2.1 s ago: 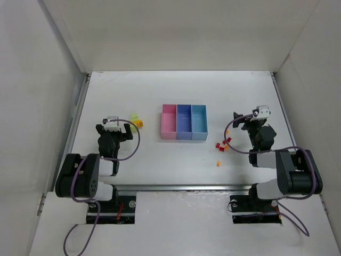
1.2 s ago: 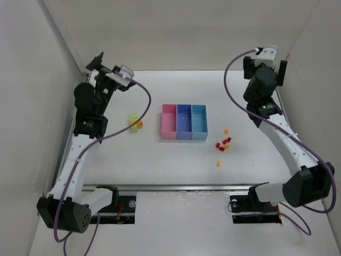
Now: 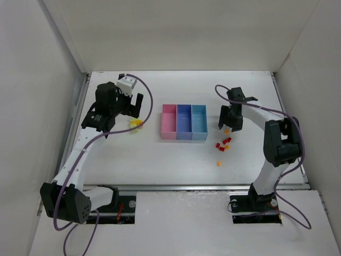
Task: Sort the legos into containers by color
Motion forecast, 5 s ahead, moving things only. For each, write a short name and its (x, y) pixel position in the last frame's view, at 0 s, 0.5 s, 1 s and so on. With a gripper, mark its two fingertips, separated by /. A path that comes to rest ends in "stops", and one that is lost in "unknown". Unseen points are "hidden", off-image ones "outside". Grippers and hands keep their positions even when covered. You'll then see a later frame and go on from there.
small orange lego: (226, 131) (226, 131) (226, 131) hidden hidden hidden (198, 125) stops
small red lego: (229, 139) (229, 139) (229, 139) (229, 139) (229, 139) (229, 139) (229, 139) (229, 139) (229, 139) (229, 139) (226, 132)
robot's right gripper: (221, 128)/(232, 131) (223, 133)/(229, 134) (226, 130)/(228, 130) (203, 106)/(205, 106) (196, 115)/(205, 112) (192, 118)/(205, 114) (186, 128)/(198, 122) (207, 104)/(221, 105) (226, 136)/(238, 143) (225, 137)/(233, 142) (230, 137)/(232, 138)

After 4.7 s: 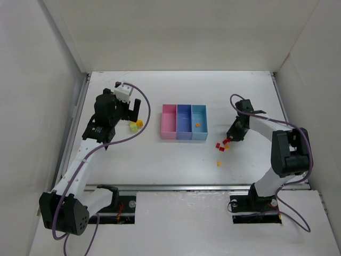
small red lego: (229, 139) (223, 127) (196, 124) (186, 126) (186, 129) stops
small red lego: (225, 142) (225, 142) (225, 142) (225, 142) (225, 142) (225, 142) (225, 142) (225, 142) (225, 142) (224, 141) (219, 127)
robot's left gripper: (117, 100)/(138, 108) (118, 101)/(138, 108) (123, 102)/(142, 111) (131, 105)/(148, 116) (124, 102)/(140, 115) (120, 110)/(133, 125) (125, 116)/(138, 130) (135, 117)/(145, 130) (146, 114)/(155, 129) stops
robot's right gripper: (228, 138)/(231, 140) (223, 125)/(225, 126) (184, 115)/(186, 115) (178, 119)/(187, 117) (207, 102)/(220, 105) (215, 118)/(227, 122) (217, 117)/(228, 120) (221, 136)/(230, 140) (221, 140)/(228, 143) (223, 140)/(226, 142) (224, 135)/(228, 137)

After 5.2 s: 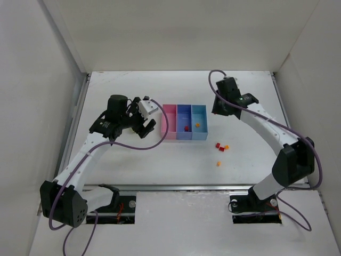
small red lego: (215, 113) hidden hidden hidden hidden hidden hidden hidden hidden (180, 129) (180, 129)
robot's left gripper: (145, 114)/(154, 128) (144, 113)/(153, 127) (143, 114)/(153, 128) (142, 113)/(153, 127) (142, 113)/(153, 127) (142, 113)/(153, 127) (142, 113)/(153, 127) (142, 113)/(153, 127) (142, 114)/(153, 128) (137, 114)/(150, 129) (124, 114)/(141, 121)
robot's right gripper: (214, 111)/(218, 111) (198, 115)/(202, 115) (198, 116)/(202, 116) (197, 117)/(201, 116) (197, 117)/(201, 116) (188, 115)/(192, 114) (183, 116)/(187, 115) (183, 115)/(186, 114) (182, 116)/(186, 115) (177, 115)/(192, 113) (180, 110)/(195, 108)

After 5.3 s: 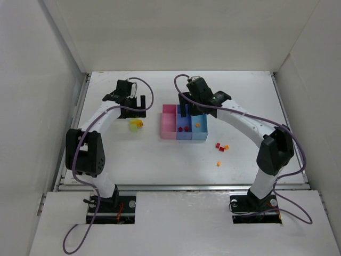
square lime green lego: (134, 117) hidden hidden hidden hidden (158, 109) (162, 109) (163, 108) (163, 108) (163, 109) hidden
long lime green lego: (133, 126) (133, 126) (133, 126) (136, 124) (145, 117) (154, 110) (158, 108) (158, 107) (157, 108) (154, 111) (149, 116)
yellow lego: (139, 123) (139, 123) (139, 123) (140, 122) (145, 117) (150, 112) (153, 111) (154, 109) (153, 110) (150, 113) (144, 116)
robot's left gripper: (126, 117)/(144, 116) (127, 126)/(145, 124) (130, 126)/(145, 123) (132, 126)/(142, 123) (136, 111)/(146, 115) (151, 108)/(153, 120) (156, 107)/(159, 119) (156, 105)/(159, 117) (155, 105)/(158, 117) (152, 113)/(156, 124) (145, 115)/(150, 125)
robot's right gripper: (182, 113)/(198, 111) (185, 114)/(200, 112) (185, 114)/(200, 112) (185, 114)/(200, 112) (190, 108)/(204, 107) (172, 100)/(183, 99) (161, 106)/(168, 106) (160, 106)/(164, 105) (160, 106)/(163, 106) (164, 107)/(169, 108) (166, 106)/(173, 106)

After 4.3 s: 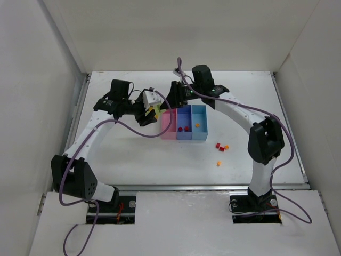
square lime green lego: (163, 109) hidden hidden (168, 129) stops
long lime green lego: (157, 109) (152, 114) (148, 116) (148, 115) (149, 114) (151, 113) (153, 112) (153, 111) (153, 110) (154, 108) (168, 103)
yellow lego: (152, 111) (147, 114) (143, 116) (142, 115) (144, 115) (147, 116) (148, 115) (149, 113) (148, 112) (147, 111) (140, 121)
robot's left gripper: (154, 108)/(157, 120) (149, 113)/(154, 124) (143, 114)/(150, 124) (143, 113)/(150, 123) (144, 112)/(150, 123) (148, 111)/(153, 123) (149, 109)/(153, 121) (148, 107)/(153, 119) (148, 104)/(154, 115) (147, 105)/(152, 116) (140, 118)/(146, 128)
robot's right gripper: (160, 107)/(164, 108) (165, 106)/(170, 106) (161, 115)/(169, 113) (164, 118)/(176, 114) (166, 105)/(176, 106) (150, 105)/(154, 105) (150, 105)/(155, 106) (150, 106)/(151, 107) (149, 107)/(153, 108) (149, 108)/(152, 109) (165, 106)/(168, 107)

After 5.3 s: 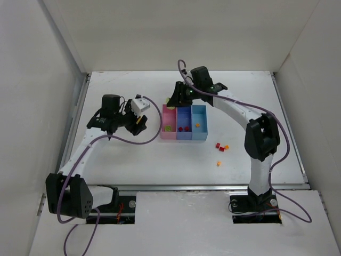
long lime green lego: (170, 103) (172, 111) (172, 115) stops
yellow lego: (139, 120) hidden hidden hidden hidden hidden (144, 141) (144, 141) (144, 142) (144, 142) (146, 138)
robot's left gripper: (139, 117)/(146, 126) (136, 112)/(146, 116) (135, 113)/(145, 116) (135, 114)/(145, 117) (139, 132)/(146, 140) (140, 139)/(146, 148) (139, 137)/(147, 151) (136, 129)/(141, 146) (139, 134)/(142, 145) (140, 135)/(143, 141) (140, 138)/(142, 143)
robot's right gripper: (167, 105)/(171, 106) (167, 112)/(172, 112) (166, 116)/(176, 116) (168, 113)/(179, 113) (176, 103)/(187, 104) (176, 104)/(187, 105) (176, 104)/(187, 105) (177, 107)/(188, 107) stops

